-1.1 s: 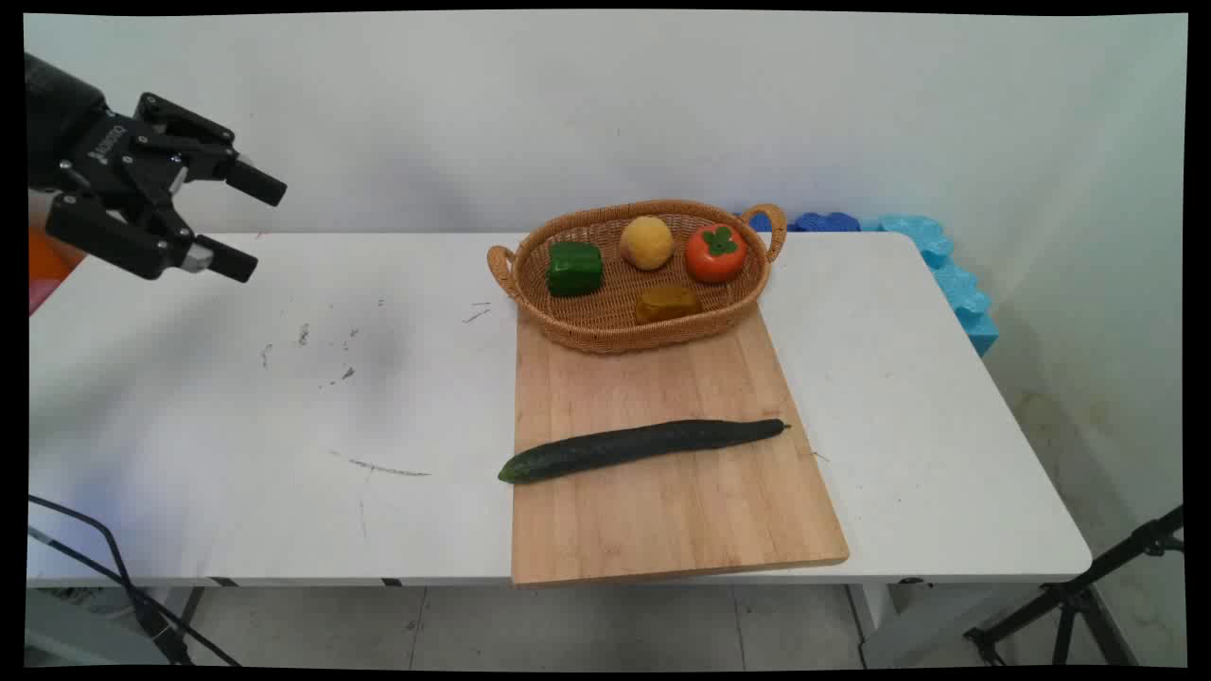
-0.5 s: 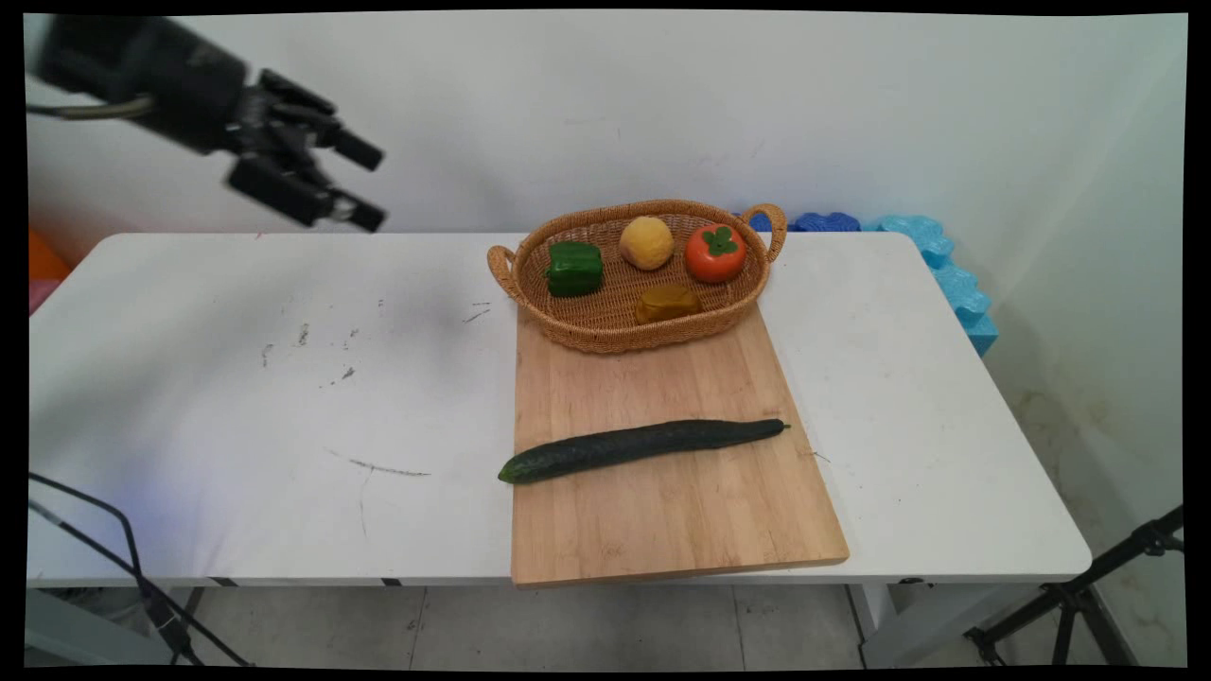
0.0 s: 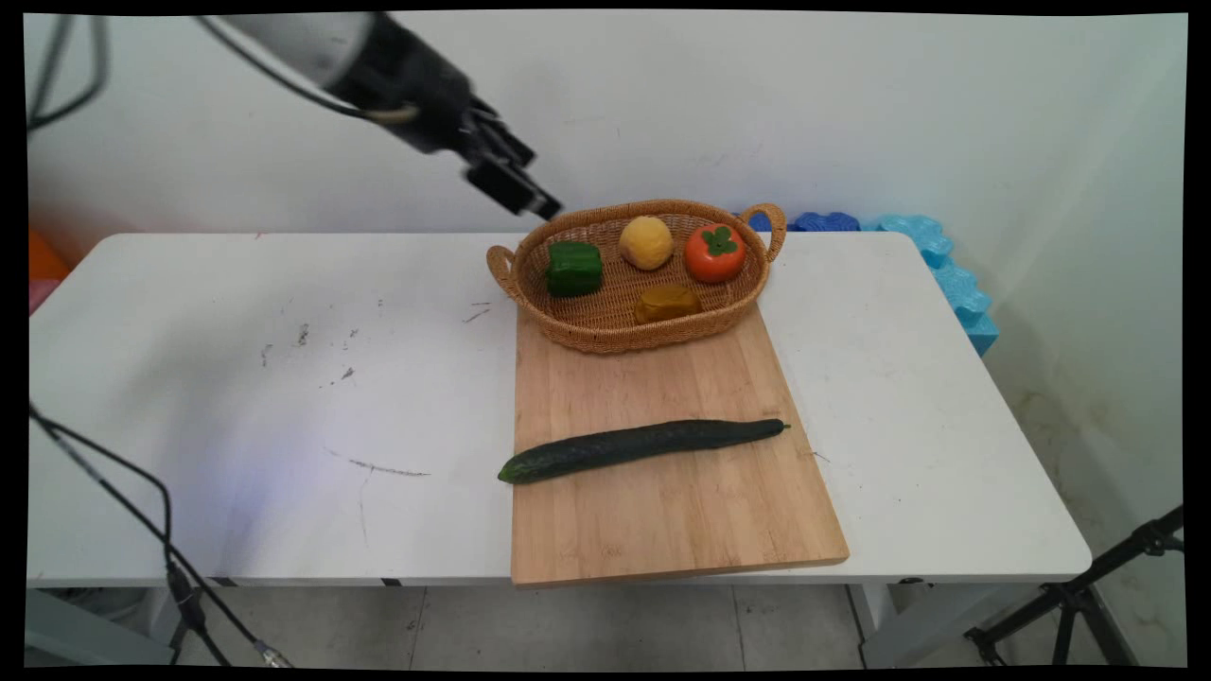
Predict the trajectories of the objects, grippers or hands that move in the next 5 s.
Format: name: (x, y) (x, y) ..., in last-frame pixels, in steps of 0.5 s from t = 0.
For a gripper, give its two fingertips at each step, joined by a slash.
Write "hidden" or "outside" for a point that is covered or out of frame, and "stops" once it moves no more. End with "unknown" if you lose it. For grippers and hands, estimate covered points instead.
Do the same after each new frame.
brownish-yellow oblong fruit: (668, 305) (668, 305) (668, 305) (668, 305) (667, 303) (667, 295) (673, 271) (685, 246) (698, 286) (711, 372) (723, 446)
black robot gripper: (556, 212)/(532, 161) (634, 238)/(611, 196) (666, 266)/(648, 229) (675, 295)/(660, 259) (677, 307)/(665, 276) (677, 302)/(669, 278) (681, 275)/(672, 251) (693, 250)/(683, 225) (705, 293)/(693, 263) (714, 383)/(704, 348) (723, 462)/(713, 422)

